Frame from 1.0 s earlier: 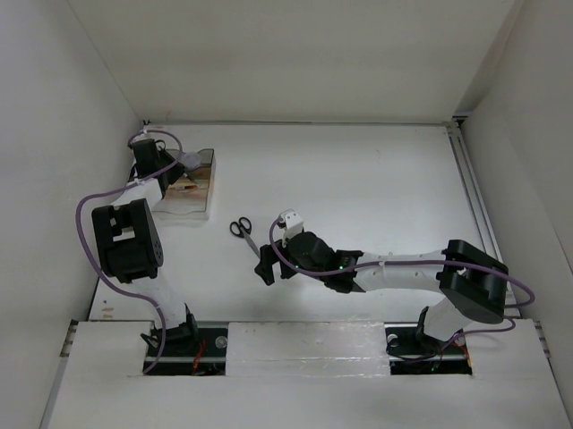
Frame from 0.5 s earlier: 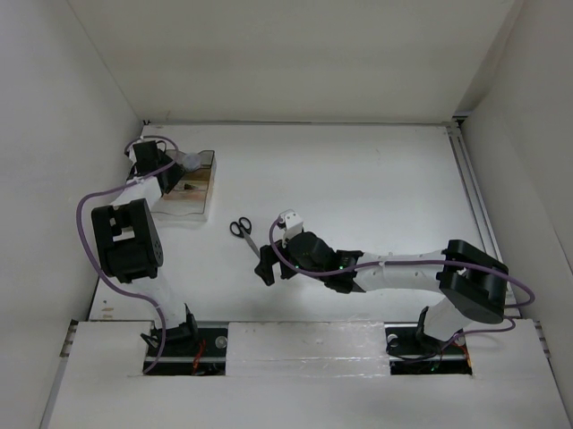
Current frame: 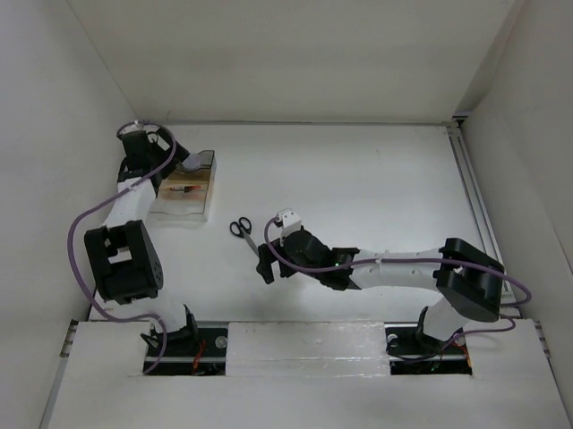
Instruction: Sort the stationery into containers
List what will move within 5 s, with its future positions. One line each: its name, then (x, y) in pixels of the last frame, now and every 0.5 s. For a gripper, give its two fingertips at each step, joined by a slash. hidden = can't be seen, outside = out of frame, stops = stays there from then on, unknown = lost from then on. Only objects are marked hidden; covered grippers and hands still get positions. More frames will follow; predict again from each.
robot's left gripper: (165, 171)/(186, 151) (135, 150)/(171, 143) (140, 175)/(179, 176) (150, 185)/(187, 186) (150, 184)/(187, 185) (151, 184)/(188, 185) (152, 184)/(189, 185) (153, 184)/(190, 185) (154, 185)/(190, 187) stops
robot's right gripper: (257, 267)/(282, 253) (246, 233)/(266, 223) (252, 219)/(266, 213) (243, 223)/(256, 217) (245, 225)/(257, 219) (252, 229)/(264, 223) (255, 224)/(267, 219) (259, 217)/(270, 213) (256, 215)/(267, 210) (257, 216)/(266, 212) (262, 216)/(262, 216)

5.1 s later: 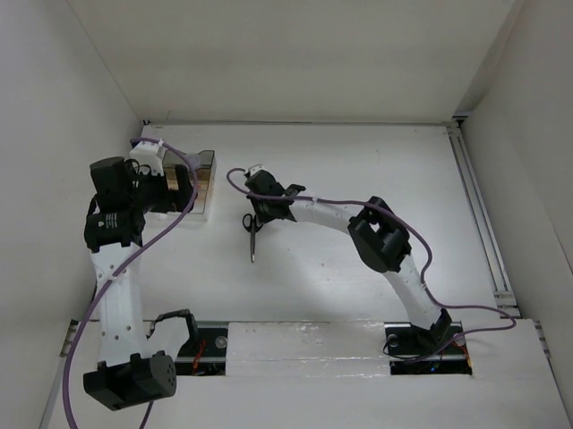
black-handled scissors: (252, 234) (249, 239) (229, 228) (216, 218) (200, 208) (179, 192) (178, 191) (178, 201) (182, 208) stops
robot's left gripper: (162, 188)/(197, 192) (206, 211)/(223, 222) (216, 208)/(229, 221) (218, 210)/(226, 218) (216, 204)/(217, 205) (189, 184)/(191, 185) (184, 194)/(185, 196) (186, 196)/(186, 198) (185, 190)/(188, 215) (184, 174)/(189, 203) (118, 111)/(162, 129)
robot's right gripper: (263, 218)/(263, 218) (257, 208)/(257, 208) (240, 206)/(240, 206) (232, 196)/(232, 196) (220, 204)/(245, 198) (253, 209)/(281, 203) (270, 221)/(297, 214) (277, 225)/(305, 219) (274, 223)/(302, 217) (272, 222)/(300, 216) (286, 216)/(318, 208)

